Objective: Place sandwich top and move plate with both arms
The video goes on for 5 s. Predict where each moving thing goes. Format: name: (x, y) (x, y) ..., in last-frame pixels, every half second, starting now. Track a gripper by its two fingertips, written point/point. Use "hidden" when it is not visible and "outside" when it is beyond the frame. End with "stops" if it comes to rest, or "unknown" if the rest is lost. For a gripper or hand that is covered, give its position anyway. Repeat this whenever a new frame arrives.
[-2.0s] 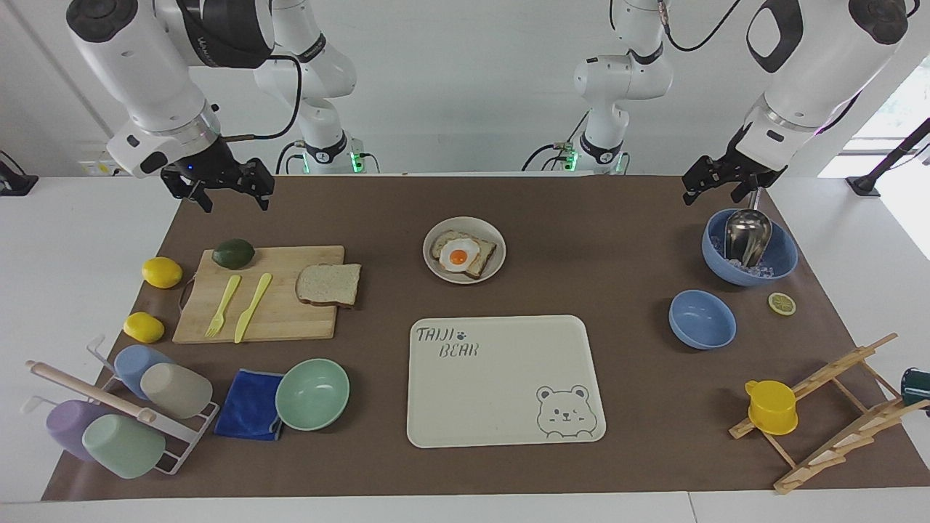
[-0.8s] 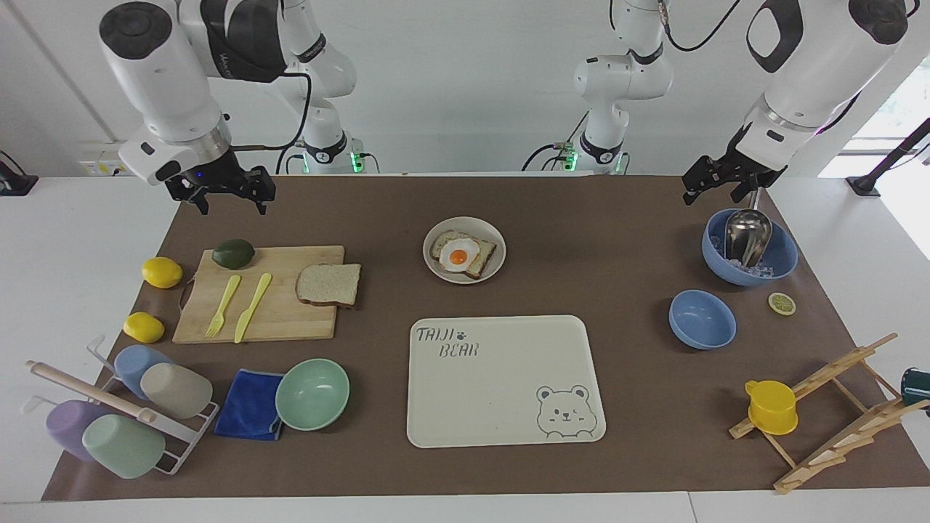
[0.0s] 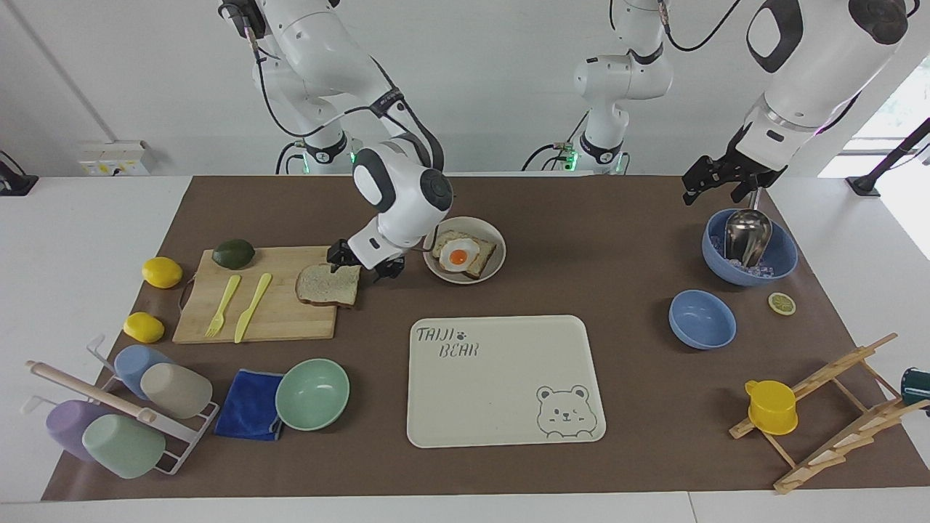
plain bread slice: (328, 285) (328, 285) (327, 284) (325, 283) (362, 234) (418, 216) (445, 233) (453, 244) (455, 248) (457, 252) (462, 251)
robot's right gripper: (335, 271)/(373, 281) (335, 280)/(371, 290) (331, 281)/(361, 289) (334, 282)/(344, 284) (371, 229)/(375, 230) (424, 201)/(429, 202) (449, 226)/(453, 226) (453, 233)/(457, 234) (458, 238)/(461, 238) (462, 242)/(472, 242) (475, 235)/(510, 234)

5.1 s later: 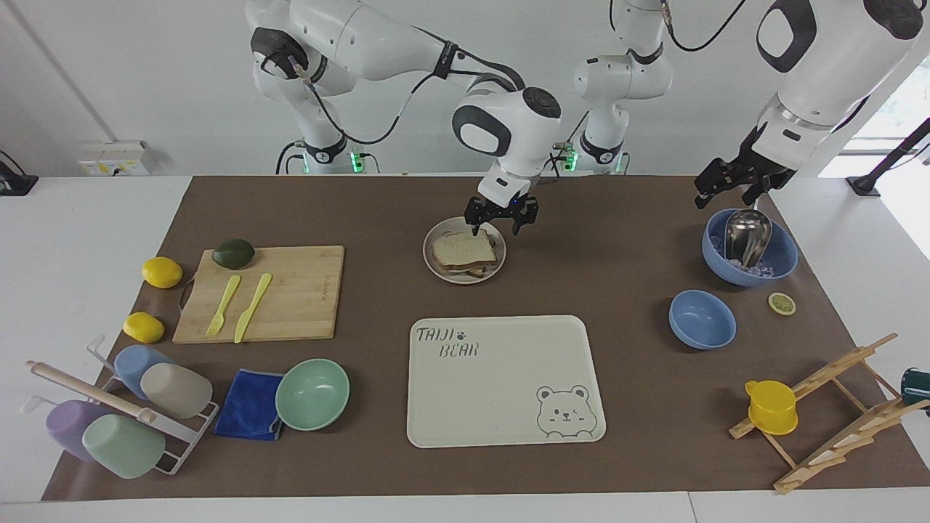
robot's left gripper: (702, 205)/(746, 201) (698, 214)/(742, 210) (647, 236)/(689, 237) (564, 249)/(603, 254) (517, 242)/(553, 248) (504, 244)/(537, 249) (498, 248)/(527, 252) (495, 248)/(517, 251) (498, 250)/(512, 252) (498, 254)/(506, 255) (500, 254)/(502, 254)
robot's right gripper: (475, 234)/(512, 234) (418, 230)/(464, 233) (287, 222)/(337, 225) (234, 202)/(285, 203) (219, 194)/(270, 196) (211, 200)/(260, 203) (199, 211)/(250, 211) stops

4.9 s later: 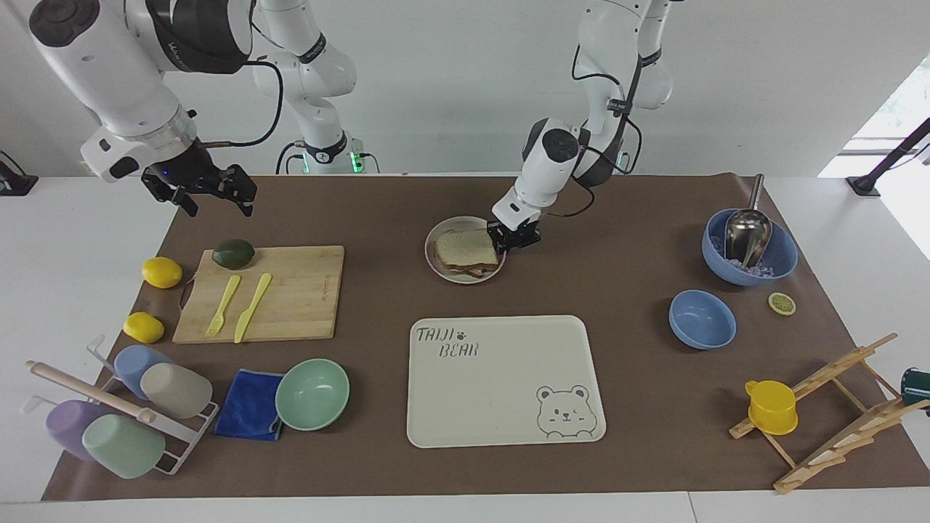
plain bread slice: (466, 250) (470, 254) (485, 263) (511, 311) (519, 366) (509, 377) stops
white plate with egg toast: (466, 250) (471, 253) (486, 261) (509, 307) (517, 360) (506, 373) stops
robot's left gripper: (500, 254)/(502, 254) (502, 253)/(504, 254) (524, 255)/(526, 255) (558, 294)/(560, 294) (562, 360)/(564, 360) (544, 360)/(546, 359) (543, 360)/(551, 358) (570, 354)/(604, 346) (673, 283)/(714, 279) (691, 221)/(735, 218) (692, 215)/(738, 213)

